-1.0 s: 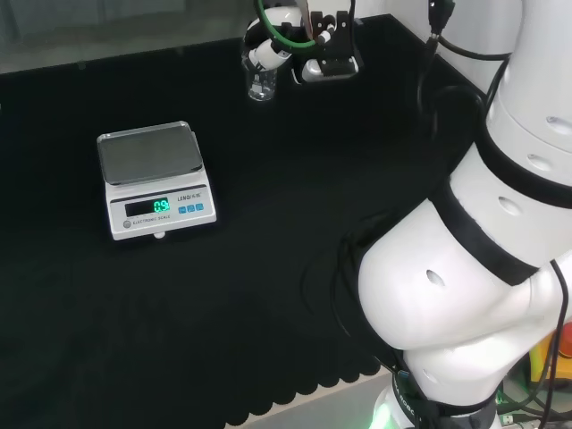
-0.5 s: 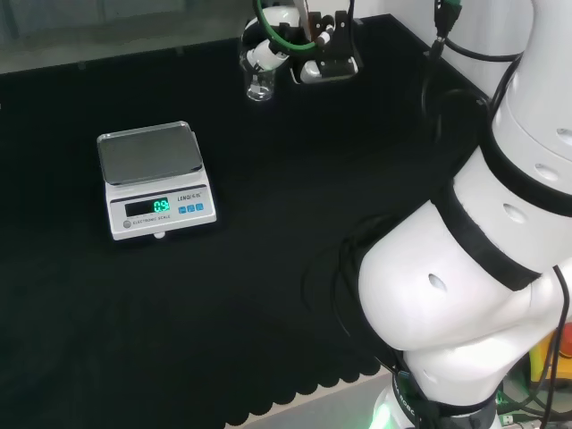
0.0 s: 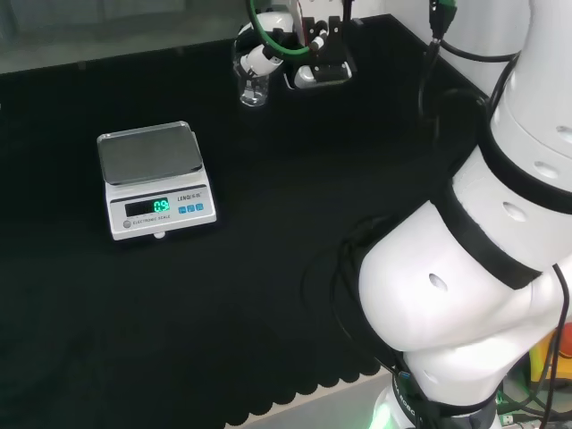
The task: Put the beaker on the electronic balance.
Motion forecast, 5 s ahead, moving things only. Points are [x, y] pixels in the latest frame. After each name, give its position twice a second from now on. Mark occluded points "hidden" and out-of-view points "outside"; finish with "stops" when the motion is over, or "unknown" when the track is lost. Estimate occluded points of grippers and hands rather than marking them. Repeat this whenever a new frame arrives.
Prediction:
clear glass beaker: [252, 81] [231, 80] [203, 85] [178, 94] [160, 105] [146, 116] [145, 127] [144, 138] stops
robot's hand: [232, 75] [212, 74] [184, 77] [156, 90] [133, 107] [124, 114] [121, 122] [123, 134] [123, 139] [120, 139] [116, 132]

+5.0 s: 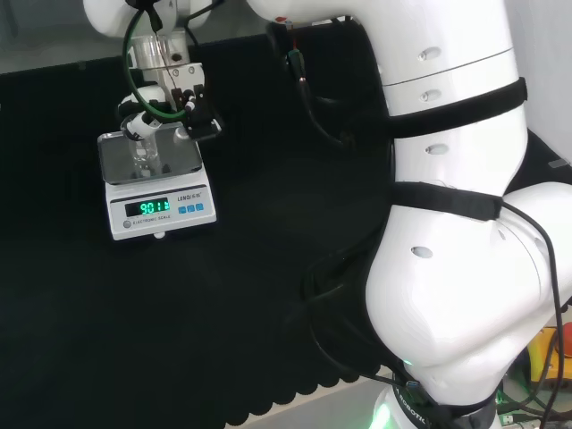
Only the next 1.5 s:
robot's hand: [116, 132] [112, 121] [104, 94] [125, 96]

